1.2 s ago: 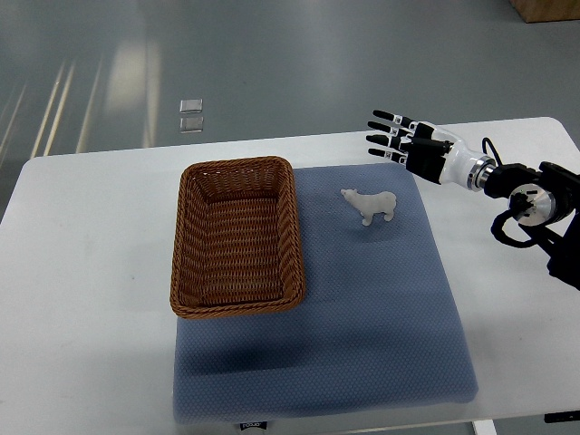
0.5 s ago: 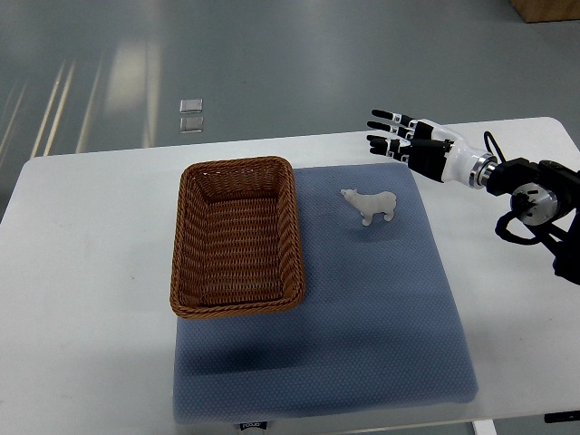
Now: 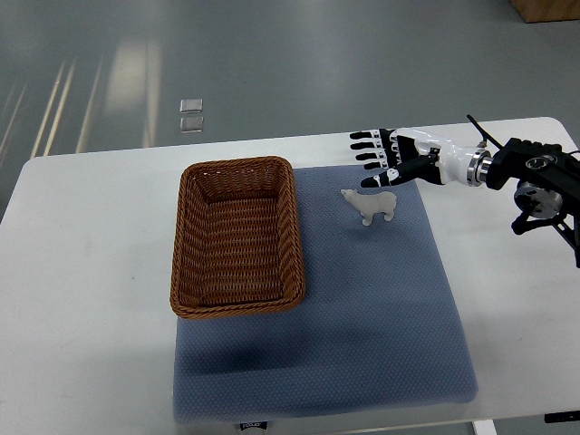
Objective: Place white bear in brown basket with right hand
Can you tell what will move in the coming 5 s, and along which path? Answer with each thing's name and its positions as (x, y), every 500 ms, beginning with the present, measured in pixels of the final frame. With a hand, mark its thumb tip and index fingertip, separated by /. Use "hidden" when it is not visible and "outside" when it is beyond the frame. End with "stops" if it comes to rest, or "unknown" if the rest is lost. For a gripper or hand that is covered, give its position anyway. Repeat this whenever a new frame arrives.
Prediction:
white toy bear: (371, 205) (371, 205) (371, 205) (370, 204) (362, 195) (324, 188) (252, 200) (212, 217) (214, 237) (208, 244) (208, 244)
black and white robot hand: (362, 184)/(351, 136) (369, 210)/(347, 159) (370, 219)/(346, 176) (363, 217)/(347, 189) (355, 205)/(347, 180) (319, 200)/(310, 174) (250, 214)/(235, 187) (213, 233)/(193, 204) (221, 250)/(191, 214) (233, 217)/(198, 164) (278, 148)/(272, 97)

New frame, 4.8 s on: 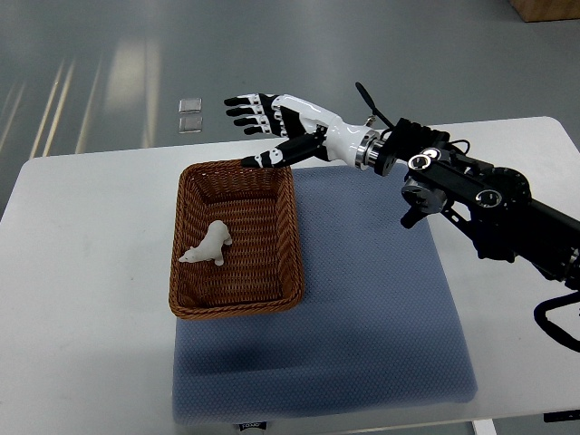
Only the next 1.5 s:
black and white robot hand: (242, 163)/(225, 101) (325, 132)/(328, 97) (361, 135)/(364, 119) (358, 144)/(362, 129)

